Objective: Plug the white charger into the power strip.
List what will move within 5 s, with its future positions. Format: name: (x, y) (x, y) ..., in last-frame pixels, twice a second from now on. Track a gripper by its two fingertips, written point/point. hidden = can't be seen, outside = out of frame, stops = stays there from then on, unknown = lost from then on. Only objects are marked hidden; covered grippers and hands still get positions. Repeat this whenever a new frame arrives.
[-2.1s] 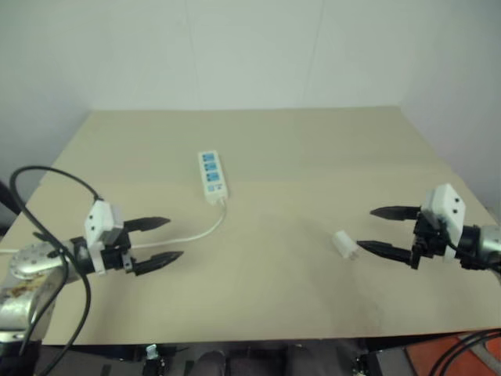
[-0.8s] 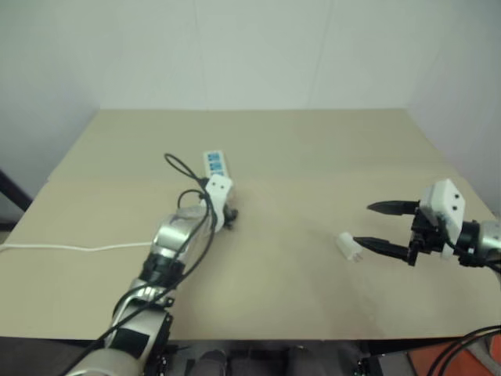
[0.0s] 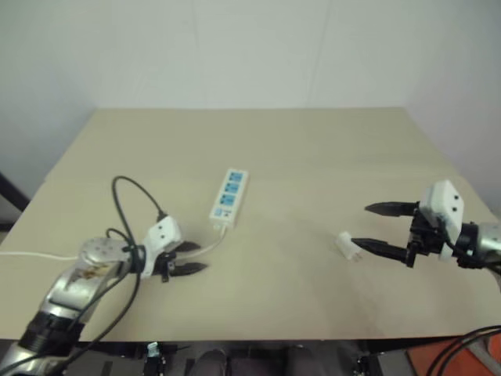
white power strip with blue sockets: (229, 198) (233, 197) (233, 197) (236, 199) (246, 207) (252, 234) (259, 266) stops
white charger: (349, 247) (352, 248) (352, 248) (351, 247) (350, 246) (349, 246) (349, 246) (352, 248) (351, 247) (343, 242) (292, 206)
left gripper: (200, 247)/(208, 266) (208, 204)/(230, 225) (219, 203)/(250, 209) (223, 205)/(246, 212) (229, 206)/(246, 223) (230, 223)/(241, 251) (240, 248)/(243, 281) stops
right gripper: (364, 208)/(350, 240) (358, 209)/(344, 240) (357, 207)/(343, 238) (354, 206)/(341, 238) (353, 203)/(340, 235) (355, 194)/(338, 221) (357, 188)/(336, 204) (352, 226)/(336, 239) (352, 236)/(328, 248) (341, 231)/(326, 240) (284, 193)/(275, 203)

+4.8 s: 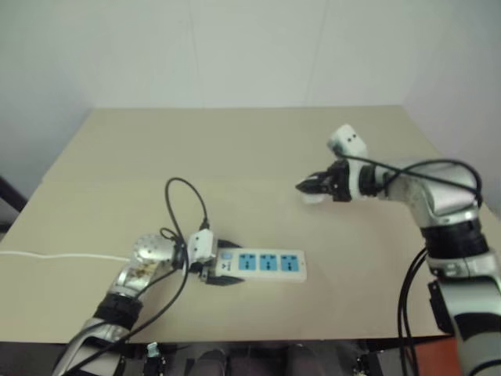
white charger: (313, 190) (261, 230) (244, 239) (241, 240) (240, 241) (238, 245) (243, 250) (242, 251) (241, 251) (243, 248) (244, 247)
left gripper: (242, 247)/(245, 280) (240, 247)/(242, 280) (237, 247)/(240, 280) (237, 247)/(240, 280) (237, 248)/(240, 280) (237, 248)/(240, 280) (238, 249)/(241, 281) (237, 250)/(241, 282) (236, 251)/(240, 283) (235, 243)/(237, 276) (214, 226)/(221, 259)
right gripper: (306, 179)/(295, 186) (251, 215)/(246, 228) (236, 228)/(233, 241) (233, 229)/(229, 243) (231, 230)/(227, 244) (229, 236)/(225, 250) (234, 240)/(231, 255) (234, 242)/(231, 258) (235, 244)/(231, 261) (238, 240)/(234, 273) (281, 237)/(276, 270)

